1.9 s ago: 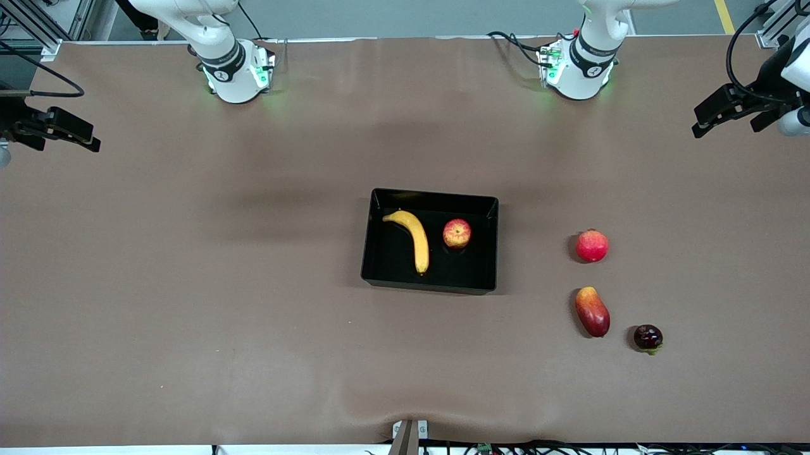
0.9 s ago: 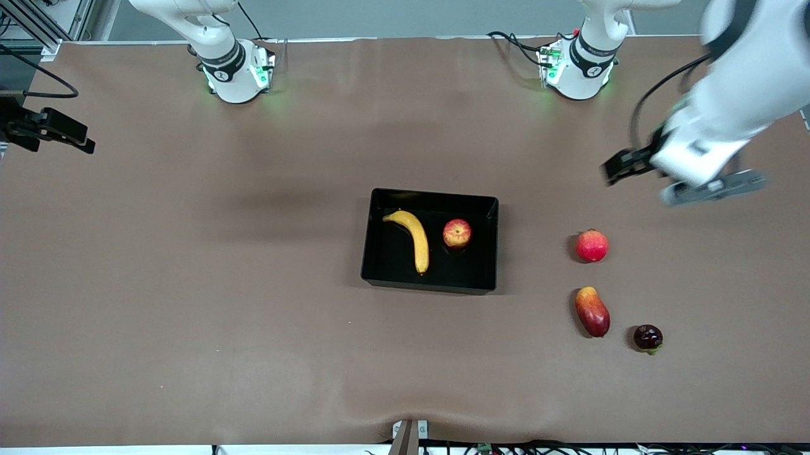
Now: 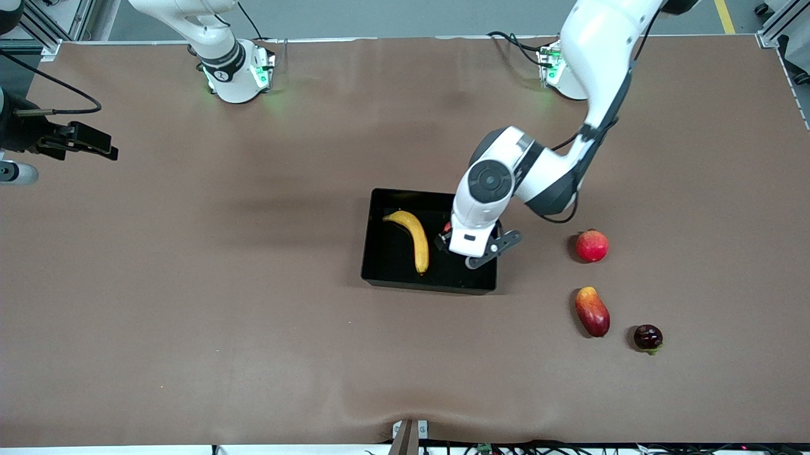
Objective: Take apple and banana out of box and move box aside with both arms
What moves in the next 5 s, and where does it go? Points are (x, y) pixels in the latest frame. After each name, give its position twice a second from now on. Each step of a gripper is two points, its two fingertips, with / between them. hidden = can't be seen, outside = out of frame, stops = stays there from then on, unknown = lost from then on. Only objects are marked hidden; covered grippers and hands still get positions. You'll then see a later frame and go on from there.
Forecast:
red-yellow apple: (457, 233) hidden hidden (573, 233) (637, 246) (662, 255) stops
robot's left gripper: (447, 244)/(476, 226) (442, 243)/(470, 227) (445, 245)/(467, 232) (523, 244)/(552, 231) (630, 252)/(659, 243) (652, 260)/(678, 256) (654, 261)/(687, 256) (606, 239)/(645, 235) (472, 225)/(509, 224) (414, 245)/(447, 242) (397, 246)/(426, 242)
robot's right gripper: (67, 155)/(115, 155) (56, 188)/(106, 189) (90, 216)/(135, 215) (88, 232)/(131, 230) (80, 232)/(124, 231) (74, 232)/(117, 232) (75, 234)/(119, 232) (73, 237)/(117, 230) (71, 236)/(115, 228) (88, 238)/(131, 227) (88, 229)/(132, 218)

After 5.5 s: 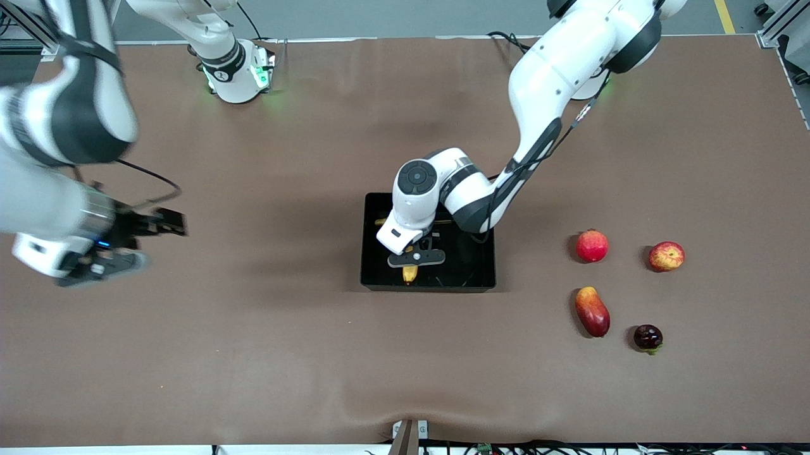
yellow banana: (405, 245) (484, 252) (584, 257) (677, 262) (708, 274) (701, 286) (694, 299) stops
black box: (429, 243) (429, 243) (429, 243) (429, 243) (419, 245) (383, 253) (348, 262) (238, 270) (180, 281) (171, 288) (170, 289)
robot's left gripper: (402, 252)/(416, 251) (449, 260)/(466, 259) (589, 269)/(606, 272) (681, 270)/(697, 278) (697, 288)/(710, 298) (684, 301)/(695, 313) (678, 307)/(697, 328) (672, 288)/(710, 312) (676, 248)/(726, 257) (697, 212)/(755, 215) (684, 178)/(743, 179)
robot's right gripper: (136, 243)/(180, 230) (221, 265)/(261, 258) (316, 252)/(354, 247) (343, 252)/(378, 248) (351, 250)/(383, 250) (368, 248)/(374, 248) (319, 259)/(320, 259) (164, 279)/(166, 279) (112, 284)/(114, 284) (111, 288)/(113, 289) (75, 298)/(100, 298)

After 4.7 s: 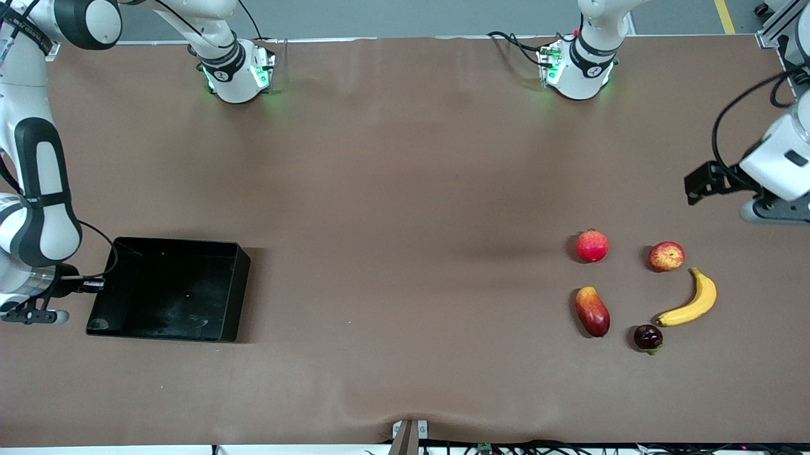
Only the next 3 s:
robot's left gripper: (692, 200)/(752, 203) (680, 167)/(738, 165) (675, 162)/(730, 159) (676, 162)/(732, 160) (676, 161)/(730, 158) (693, 141)/(747, 138) (700, 140)/(754, 136)
robot's right gripper: (104, 290)/(113, 290) (70, 292)/(107, 290) (75, 250)/(116, 246) (74, 214)/(120, 210) (49, 166)/(100, 164) (49, 158)/(100, 156) (37, 148)/(89, 146)

